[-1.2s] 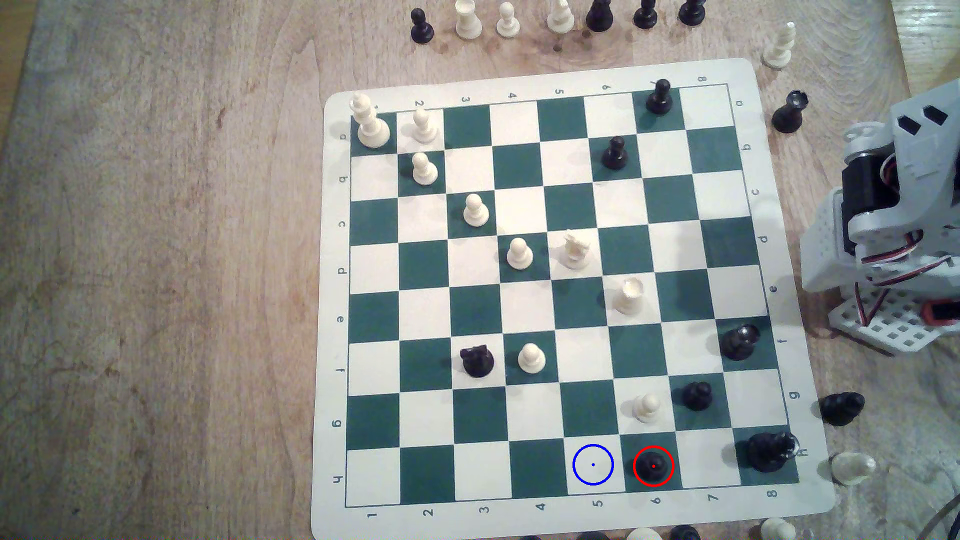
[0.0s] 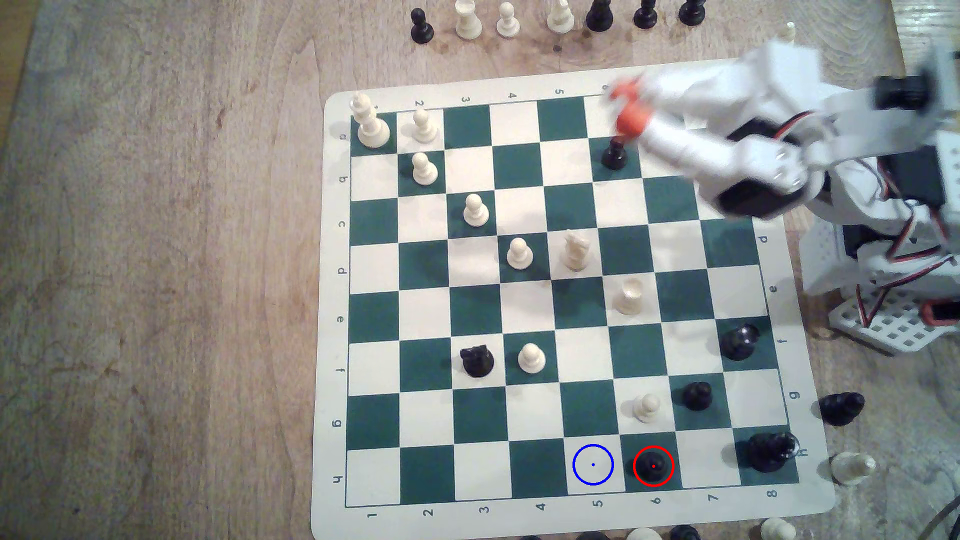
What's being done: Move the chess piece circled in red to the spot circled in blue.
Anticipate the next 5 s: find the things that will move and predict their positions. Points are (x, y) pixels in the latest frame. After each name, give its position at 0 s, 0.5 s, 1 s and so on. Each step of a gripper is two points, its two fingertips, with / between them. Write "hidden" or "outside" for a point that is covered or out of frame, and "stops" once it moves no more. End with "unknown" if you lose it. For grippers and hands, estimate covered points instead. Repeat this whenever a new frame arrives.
gripper: (601, 108)/(601, 109) (659, 314)/(659, 314) (690, 390)/(707, 409) (671, 434)/(685, 450) (660, 452)/(676, 470) (646, 455)/(660, 471) (647, 454)/(661, 470) (657, 449)/(663, 457) (630, 461)/(637, 470) (600, 455)/(606, 463) (602, 455)/(608, 463)

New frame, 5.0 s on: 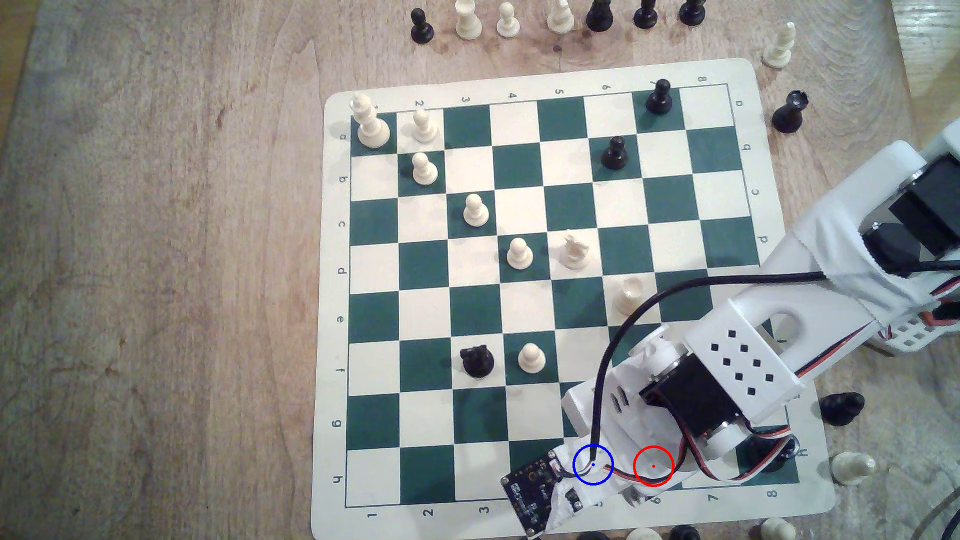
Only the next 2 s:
gripper: (602, 455)/(608, 463) (591, 461)/(597, 470) (596, 451)/(602, 459) (602, 439)/(628, 473) (638, 380)/(661, 417)

